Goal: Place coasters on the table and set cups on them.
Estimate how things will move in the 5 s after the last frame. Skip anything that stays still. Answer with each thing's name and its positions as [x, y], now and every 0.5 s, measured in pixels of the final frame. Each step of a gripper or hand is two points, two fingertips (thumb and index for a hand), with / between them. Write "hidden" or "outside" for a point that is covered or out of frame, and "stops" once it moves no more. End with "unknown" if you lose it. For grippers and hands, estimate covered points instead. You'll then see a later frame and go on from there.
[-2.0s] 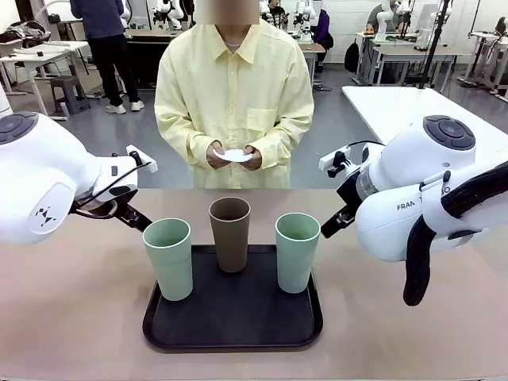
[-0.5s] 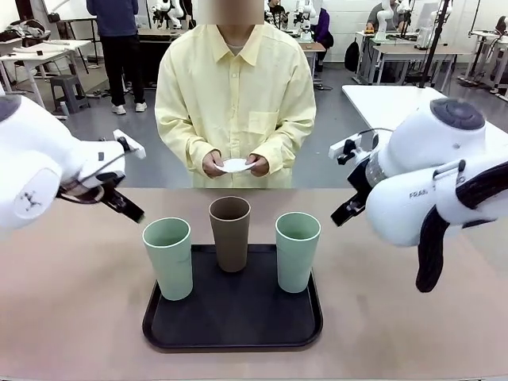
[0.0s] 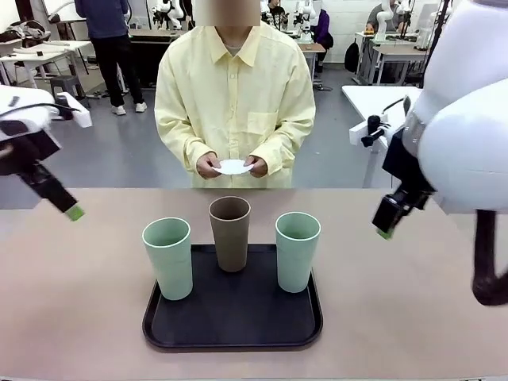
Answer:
white scalloped coaster: [233, 167] [235, 167] [234, 166] [233, 165] [234, 166] [234, 166] [235, 165] [234, 164] [270, 175] [331, 193] [374, 222]
hand on the right: [245, 164]/[245, 171] [247, 164]/[246, 170] [246, 163]/[246, 169] [246, 162]/[245, 169] [247, 161]/[244, 168] [248, 161]/[244, 168] [246, 162]/[245, 168] [244, 161]/[243, 168] [278, 171]/[280, 177] [335, 189]/[342, 194] [377, 215]/[385, 213]
robot's left gripper: [81, 214]/[58, 192] [56, 230]/[35, 206] [53, 187]/[43, 195] outside/[11, 185] outside outside stops
robot's right gripper: [413, 206]/[380, 231] [435, 221]/[400, 251] [438, 208]/[412, 206] [472, 209]/[475, 175] outside outside stops

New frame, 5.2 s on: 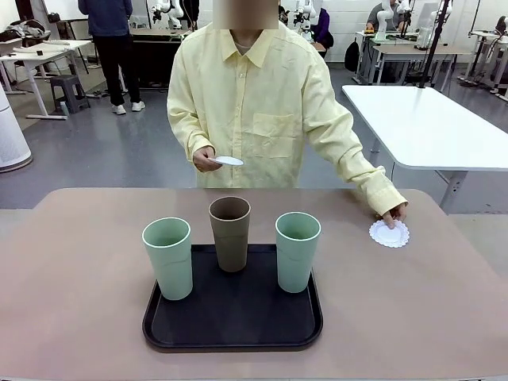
white scalloped coaster: [226, 160] [224, 160] [222, 157] [219, 157] [225, 157] [233, 158] [236, 158] stops
hand on the left: [214, 159]/[222, 164] [212, 158]/[221, 164] [209, 156]/[217, 163] [206, 156]/[214, 163] [211, 156]/[221, 163] [221, 156]/[229, 163] [224, 157]/[231, 163] stops
hand on the right: [392, 227]/[400, 221] [353, 200]/[363, 199] [236, 155]/[229, 162] [226, 156]/[224, 162] [233, 157]/[230, 162] [243, 157]/[239, 163] [246, 158]/[242, 163] stops
robot's right gripper: outside outside outside outside [427, 204]/[419, 214] [384, 225]/[376, 249] [384, 225]/[376, 248] [386, 191]/[393, 220] [379, 218]/[397, 250] [357, 241]/[369, 270] [353, 243]/[364, 272]

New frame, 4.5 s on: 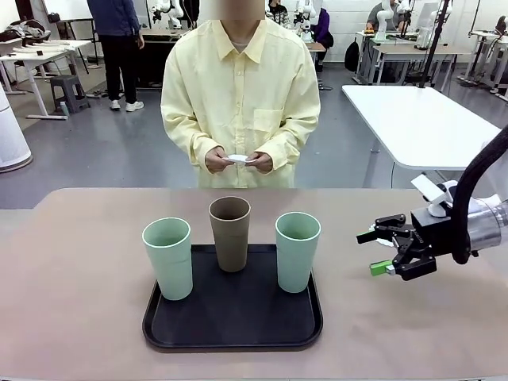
mint green cup: [297, 252] [297, 252] [297, 252] [297, 252] [297, 252] [297, 252] [297, 252] [297, 252] [297, 252] [297, 245] [301, 213]
robot's right gripper: [357, 241]/[369, 270] [353, 243]/[364, 272] [349, 240]/[360, 270] [327, 243]/[337, 273] [315, 246]/[326, 276] [307, 248]/[318, 277] [299, 250]/[309, 278] [289, 249]/[300, 277] [282, 255]/[290, 274] [281, 252]/[291, 275] [288, 212]/[296, 232]

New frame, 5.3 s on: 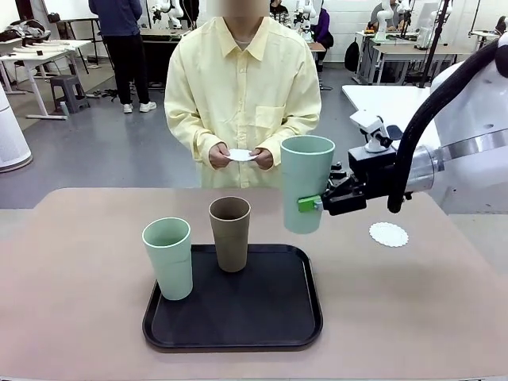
mint green cup: [306, 183] [363, 173] [420, 163] [457, 155] [461, 152] [454, 155] [421, 174] [410, 196] [403, 202] [403, 205] [402, 208]
hand on the left: [229, 154]/[232, 160] [225, 154]/[228, 161] [221, 155]/[224, 161] [218, 155]/[222, 162] [219, 156]/[222, 163] [223, 154]/[226, 162] stops
robot's right gripper: [291, 188]/[296, 206] [293, 189]/[299, 207] [385, 172]/[392, 190] [444, 155]/[450, 170] [442, 153]/[448, 168] [436, 156]/[442, 171] [404, 178]/[408, 193] [396, 198]/[402, 213] [388, 205]/[395, 219] [388, 205]/[395, 219] [387, 210]/[396, 226]

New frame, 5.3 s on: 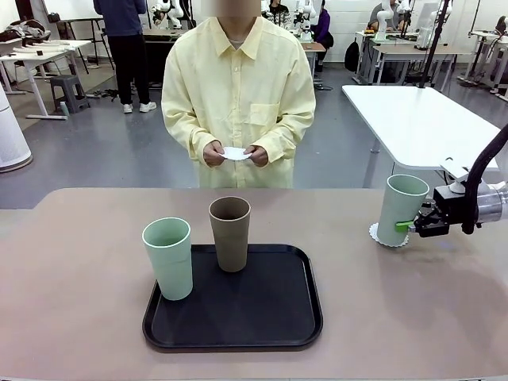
robot's right gripper: [385, 210]/[395, 227] [386, 210]/[395, 228] [387, 210]/[396, 227] [386, 210]/[395, 226] [387, 210]/[396, 226] [387, 210]/[398, 227] [387, 212]/[398, 229] [390, 217]/[400, 234] [397, 224]/[408, 241] [415, 223]/[425, 241] [444, 223]/[455, 246]

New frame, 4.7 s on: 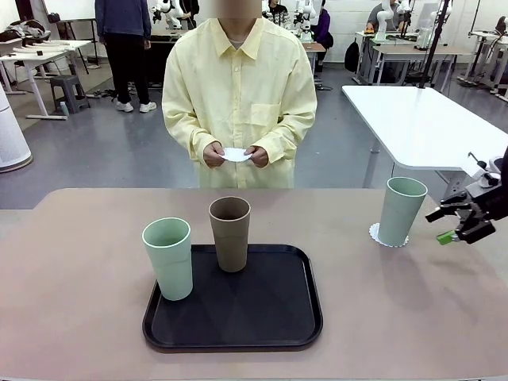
robot's right gripper: [428, 221]/[438, 241] [445, 217]/[455, 241] [445, 183]/[450, 212] [456, 182]/[461, 211] [455, 178]/[460, 208] [455, 178]/[460, 208] [504, 206]/[493, 219] outside outside outside outside

